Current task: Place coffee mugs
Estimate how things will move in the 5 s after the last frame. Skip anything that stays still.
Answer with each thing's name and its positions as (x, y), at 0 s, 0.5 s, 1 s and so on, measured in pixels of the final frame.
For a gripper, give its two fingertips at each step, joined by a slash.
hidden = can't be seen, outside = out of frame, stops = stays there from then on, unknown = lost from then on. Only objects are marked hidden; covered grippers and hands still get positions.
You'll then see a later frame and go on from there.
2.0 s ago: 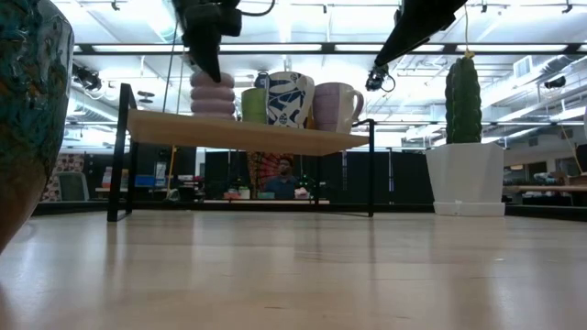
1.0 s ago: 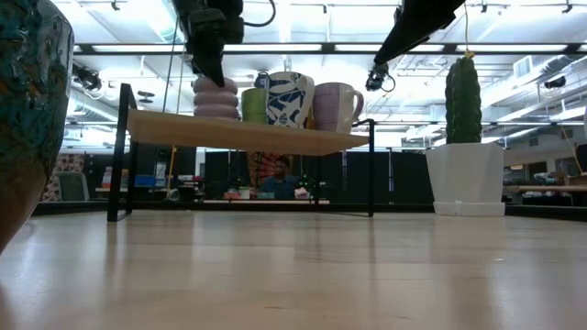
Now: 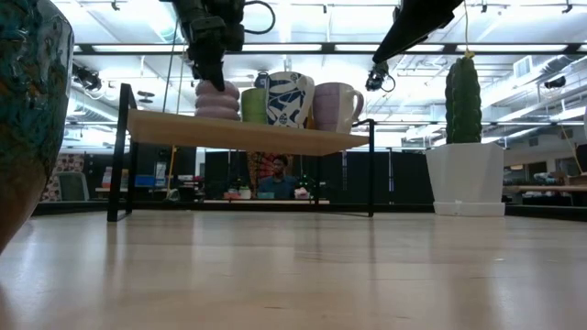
robot's left gripper: (221, 94)/(222, 90) (222, 89)/(224, 83) (226, 77)/(225, 72) (232, 81)/(235, 75) (234, 90)/(238, 84) (237, 90)/(241, 84) (233, 53)/(230, 45) outside outside outside outside
robot's right gripper: (376, 57)/(375, 62) (376, 58)/(375, 62) (376, 57)/(375, 61) (376, 57)/(375, 61) (376, 57)/(375, 61) (376, 57)/(375, 61) (376, 57)/(375, 61) (380, 60)/(378, 65) (380, 59)/(378, 64) (362, 49)/(360, 53) (356, 59)/(355, 62)

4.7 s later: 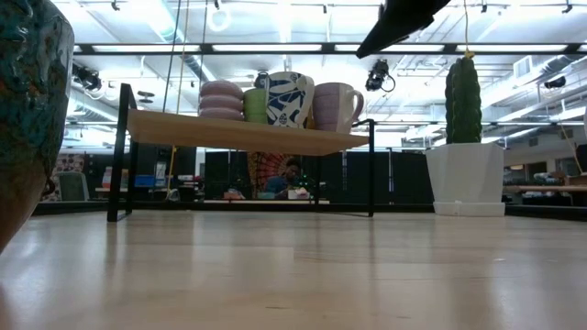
dark green and brown glazed mug: (13, 125) (12, 123) (10, 122) (10, 122) (10, 120) (51, 94) (175, 24) (176, 41) (170, 60) (166, 75) (164, 82)
robot's left gripper: outside outside outside outside outside outside outside (155, 28)/(153, 26) (159, 45)/(156, 43) (149, 67)/(146, 66) (147, 72)/(145, 71)
robot's right gripper: (359, 53)/(358, 56) (356, 61)/(354, 64) (355, 60)/(353, 63) (355, 58)/(353, 62) (354, 57)/(352, 62) (354, 56)/(352, 61) (358, 51)/(355, 57) (357, 50)/(355, 57) (353, 50)/(351, 56) (355, 48)/(351, 53) (359, 37)/(356, 42)

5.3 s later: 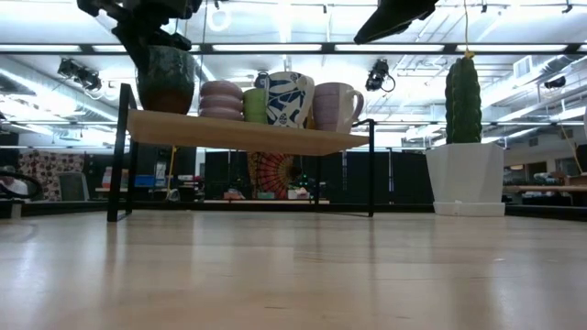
dark green and brown glazed mug: (166, 83) (170, 89) (171, 91) stops
robot's left gripper: (148, 73)/(146, 72) (156, 82)/(154, 80) (157, 84)/(155, 82) (160, 84)/(157, 83) (160, 90)/(158, 89) (164, 93)/(157, 89) (173, 78)/(165, 72) (191, 42)/(188, 36) (188, 37)/(182, 26) (204, 49)/(191, 39) (113, 41)/(88, 18)
robot's right gripper: (359, 36)/(356, 42) (358, 34)/(355, 40) (358, 34)/(355, 40) (358, 33)/(354, 39) (358, 32)/(354, 39) (358, 32)/(354, 38) (355, 29)/(352, 35) (360, 36)/(356, 41) (420, 51)/(407, 59) (410, 28)/(398, 41) (435, 17)/(422, 34)

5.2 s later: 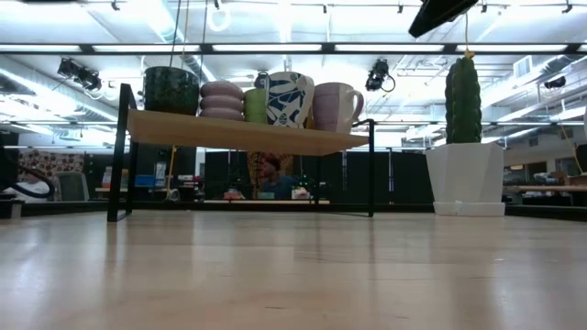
light blue textured mug: hidden hidden hidden hidden hidden (57, 101) (162, 67) (226, 67) (230, 88) (233, 93) (236, 95)
robot's left gripper: outside outside outside outside outside outside (205, 7)/(205, 7) (228, 40)/(228, 40) (234, 70)/(234, 70) (235, 81)/(237, 79) (254, 78)/(257, 75)
robot's right gripper: (425, 20)/(414, 34) (360, 39)/(356, 45) (343, 43)/(338, 49) (335, 32)/(329, 38) (332, 32)/(327, 38) (336, 30)/(332, 40) (353, 22)/(347, 35) (355, 14)/(349, 27) (355, 13)/(349, 26) (354, 10)/(348, 24) (357, 7)/(350, 21)

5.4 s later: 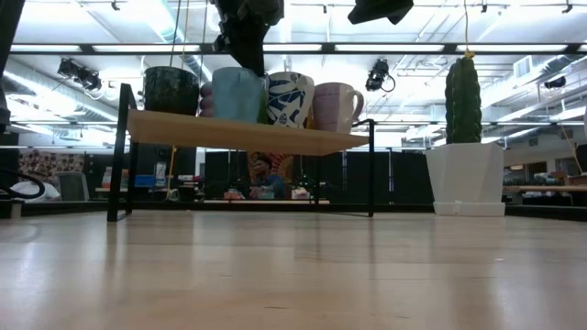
robot's left gripper: (257, 78)/(261, 76) (256, 79)/(259, 78) (261, 67)/(263, 66) (240, 50)/(240, 48) (216, 79)/(215, 78) (240, 88)/(239, 87) (249, 59)/(249, 58) (233, 60)/(230, 59) (227, 73)/(222, 72) stops
robot's right gripper: (357, 5)/(351, 20) (357, 6)/(351, 20) (361, 6)/(354, 20) outside/(360, 6) outside/(358, 2) outside outside outside outside outside outside

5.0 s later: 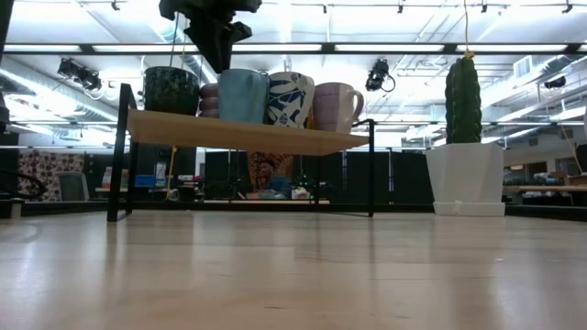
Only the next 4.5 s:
teal mug with white handle: hidden hidden hidden hidden hidden hidden (583, 142) (466, 146) (380, 161) (361, 166)
robot's left gripper: (225, 74)/(220, 73) (225, 73)/(224, 73) (224, 73)/(222, 73) (228, 57)/(221, 56) (215, 25)/(209, 19) (203, 11)/(194, 3) outside outside outside outside
robot's right gripper: outside outside outside outside outside outside/(574, 5) (584, 86)/(554, 93) (438, 122)/(436, 123) (369, 146)/(370, 146) (350, 113)/(353, 119)

